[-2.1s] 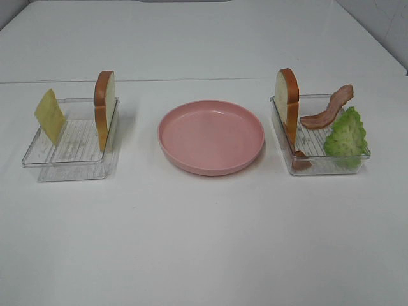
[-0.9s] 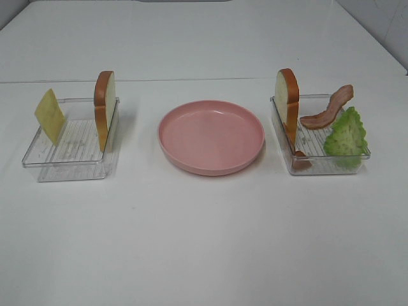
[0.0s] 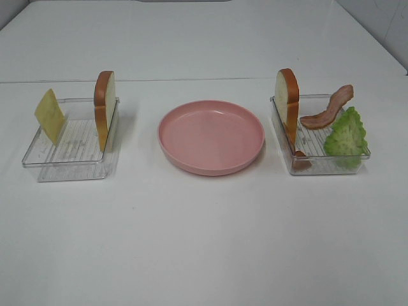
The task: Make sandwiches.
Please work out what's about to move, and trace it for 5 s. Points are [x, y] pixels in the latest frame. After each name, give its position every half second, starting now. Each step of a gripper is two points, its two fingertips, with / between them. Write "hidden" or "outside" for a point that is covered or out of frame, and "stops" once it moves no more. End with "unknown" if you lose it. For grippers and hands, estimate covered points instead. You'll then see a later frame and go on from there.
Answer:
bread slice: [287, 105] [287, 105] [287, 105] [287, 105] [287, 105] [287, 105] [289, 107] [295, 77] [253, 51] [218, 77] [194, 118]
black robot gripper: outside outside [367, 82]/[402, 74] [299, 68]/[360, 60] [275, 78]/[330, 72] [267, 97]/[314, 92] [277, 104]/[303, 97] [289, 72]/[308, 62] [250, 43]/[275, 34] [216, 70]/[240, 61] [191, 113]/[214, 104]

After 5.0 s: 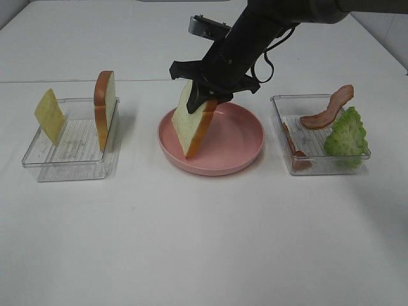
bread slice: [194, 118] [198, 123] [210, 130] [214, 135] stops
green lettuce leaf: [346, 137] [346, 137] [346, 137] [346, 137] [346, 137] [346, 137] [346, 137] [346, 137] [346, 137] [348, 135] [326, 129]
black robot gripper: [191, 113]/[214, 104] [194, 118]/[219, 108] [191, 127]/[240, 113] [199, 105]/[240, 80] [226, 63]/[274, 38] [334, 50]/[386, 38] [346, 87]/[400, 85] [333, 120]/[383, 120] [341, 131]/[370, 130] [357, 129]/[365, 125] [335, 124]/[342, 120]

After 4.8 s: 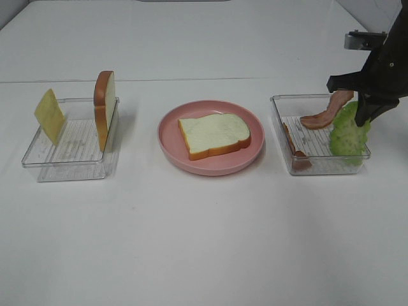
green lettuce leaf: [349, 131] [290, 125] [232, 119] [177, 114] [191, 130] [201, 129] [208, 128] stops
black robot gripper: [359, 126]/[367, 122] [299, 120]/[306, 116] [239, 114]/[246, 109] [183, 109]/[190, 104] [198, 121]/[205, 117] [207, 119]/[215, 114] [193, 126]/[232, 108] [212, 99]/[259, 76] [235, 93]/[286, 68] [260, 118]/[314, 94] [274, 143]/[330, 119]

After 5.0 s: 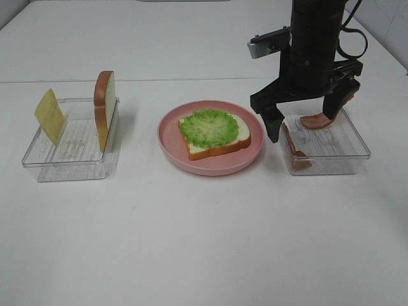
dark bacon strip: [295, 150] [295, 150] [296, 150] [297, 145] [274, 114] [231, 93] [185, 109] [187, 121] [191, 123] [195, 129] [198, 131]
black robot gripper: [274, 143]/[330, 119] [266, 155]/[317, 134] [281, 153]/[302, 144] [293, 144]/[298, 141] [275, 110]/[281, 106] [234, 87]/[239, 83] [186, 104]/[191, 101] [191, 115]/[197, 111] [199, 117]/[204, 112] [203, 116]/[220, 106] [223, 97]/[262, 79]

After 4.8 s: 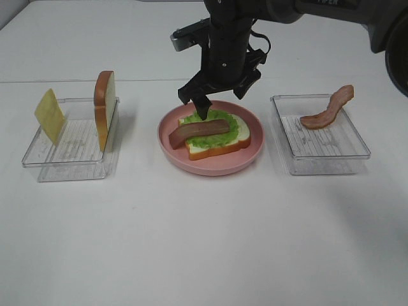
wavy bacon strip: [330, 110] [330, 110] [330, 110] [330, 110] [330, 110] [330, 110] [330, 111] [330, 110] [344, 85] [274, 71] [194, 90]
black robot gripper: [203, 119]/[240, 99] [252, 65]/[296, 49] [318, 58]/[365, 58] [337, 64]/[382, 72] [328, 86]/[368, 94] [325, 96]/[362, 104] [329, 100]/[352, 103] [337, 100]/[343, 97] [345, 70]/[351, 67] [274, 52]/[280, 48] [189, 72]/[196, 67]

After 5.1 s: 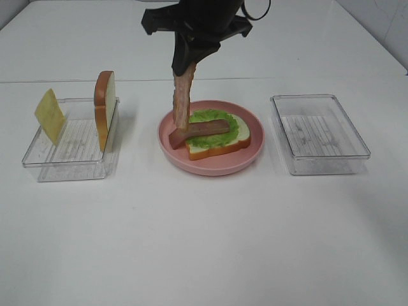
wavy bacon strip: [183, 94] [186, 122] [195, 129] [202, 128] [204, 129] stops
black robot gripper: [178, 76]/[185, 71] [181, 107]/[188, 102] [197, 113]/[203, 108] [194, 126]/[225, 104] [204, 110]/[246, 82] [226, 58]/[280, 30] [286, 39]/[352, 22] outside outside outside outside

